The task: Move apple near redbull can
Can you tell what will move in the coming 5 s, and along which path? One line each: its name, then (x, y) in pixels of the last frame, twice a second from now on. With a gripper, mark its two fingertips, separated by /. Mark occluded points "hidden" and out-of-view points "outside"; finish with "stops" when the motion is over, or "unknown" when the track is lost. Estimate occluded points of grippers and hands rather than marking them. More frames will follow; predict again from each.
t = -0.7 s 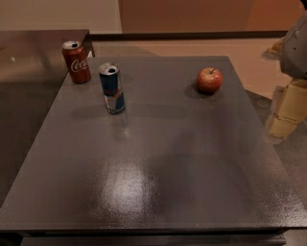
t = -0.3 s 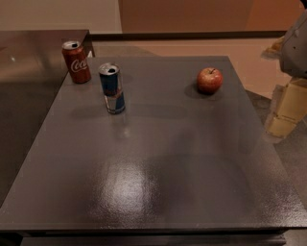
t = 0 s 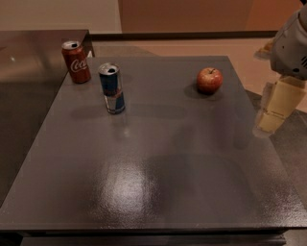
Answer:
red apple: (210, 81) (210, 81) (210, 81) (210, 81) (210, 81) (210, 81) (210, 81) (209, 81) (207, 81) (196, 75) (176, 72)
robot gripper: (261, 134)/(257, 55) (246, 122)/(248, 53) (234, 113)/(241, 52) (225, 104)/(234, 51) (215, 95)/(227, 50) (211, 97)/(223, 55) (207, 99)/(218, 60) (204, 98)/(213, 66) (203, 93)/(208, 73) (194, 88)/(198, 67) (176, 86)/(178, 63)

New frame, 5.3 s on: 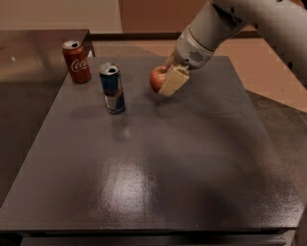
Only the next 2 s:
red apple: (163, 80) (151, 91) (145, 96) (143, 97) (141, 98)
robot gripper: (164, 94)/(166, 70) (151, 105)/(153, 80) (145, 110)/(148, 84) (143, 112)/(146, 85) (140, 114)/(144, 86)

